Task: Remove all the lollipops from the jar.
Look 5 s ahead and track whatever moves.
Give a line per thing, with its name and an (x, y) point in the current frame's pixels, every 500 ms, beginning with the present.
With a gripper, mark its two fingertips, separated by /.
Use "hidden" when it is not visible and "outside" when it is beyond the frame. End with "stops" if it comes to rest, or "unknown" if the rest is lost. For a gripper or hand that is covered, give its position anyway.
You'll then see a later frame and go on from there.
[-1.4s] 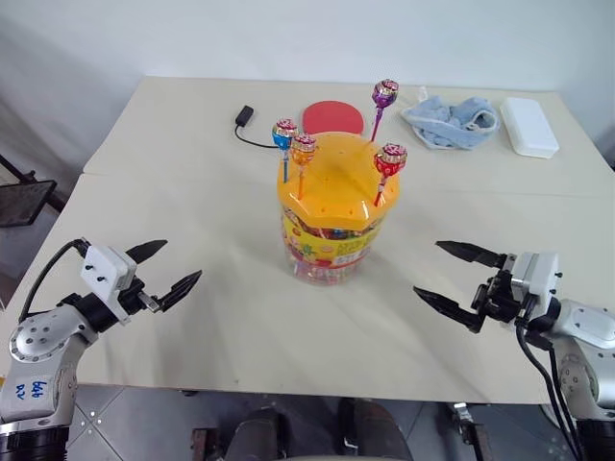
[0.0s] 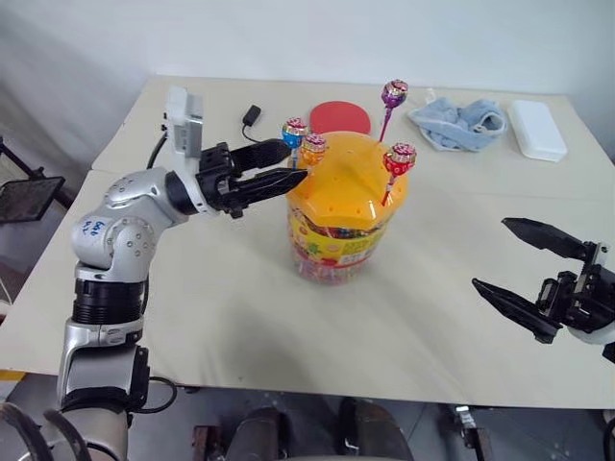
blue lollipop: (294, 143) (223, 106) (132, 245) (117, 299) (131, 299) (127, 289) hidden (122, 286) hidden hidden (125, 286)
orange lollipop: (312, 159) (300, 163) (309, 163) (302, 163) (310, 163) (313, 162) (312, 148) (215, 188) (165, 250) (183, 273) (185, 276)
left gripper: (291, 147)/(308, 172) (238, 122)/(243, 129) (141, 254)/(146, 256) (121, 304)/(134, 309) (130, 213)/(146, 247) (265, 166)/(273, 207) (321, 156)/(327, 178) (218, 200)/(224, 205) (168, 256)/(172, 258) (181, 279)/(184, 281) (155, 218)/(163, 245)
right gripper: (501, 220)/(472, 279) (499, 192)/(470, 264) (442, 232)/(436, 307) (442, 237)/(439, 307) (487, 212)/(474, 276) (508, 213)/(486, 275) (510, 211)/(484, 274) (495, 211)/(472, 271) (472, 213)/(457, 272) (462, 217)/(449, 276) (478, 196)/(462, 252)

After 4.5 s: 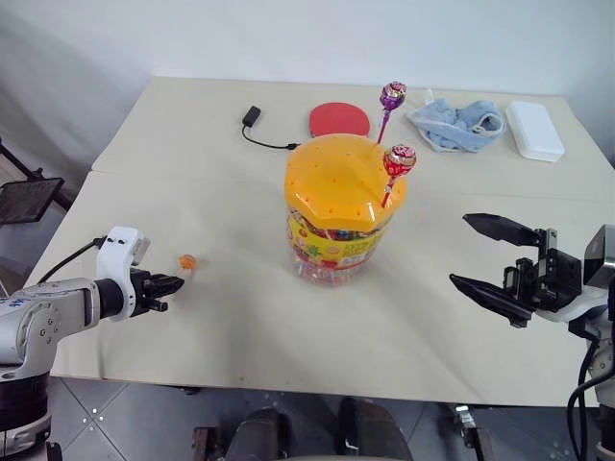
red lollipop: (397, 170) (395, 169) (397, 166) (418, 160) (488, 158) (515, 249) (517, 265) stops
purple lollipop: (390, 107) (387, 106) (387, 106) (398, 109) (399, 110) (396, 110) (390, 110) (401, 109) (425, 88) (490, 186) (518, 265)
left gripper: (181, 279)/(184, 281) (155, 218)/(163, 245) (171, 193)/(179, 238) (186, 191)/(195, 238) (204, 195)/(212, 245) (225, 209)/(230, 262) (209, 199)/(217, 250) (192, 187)/(206, 231) (201, 186)/(215, 231) (227, 211)/(234, 261) (237, 227)/(243, 278)
right gripper: (462, 217)/(449, 276) (478, 196)/(462, 252) (442, 168)/(428, 212) (409, 165)/(401, 181) (461, 164)/(455, 169) (512, 251)/(505, 255) (533, 210)/(504, 237) (416, 135)/(393, 168) (403, 94)/(392, 108) (474, 189)/(469, 193) (517, 271)/(505, 278)

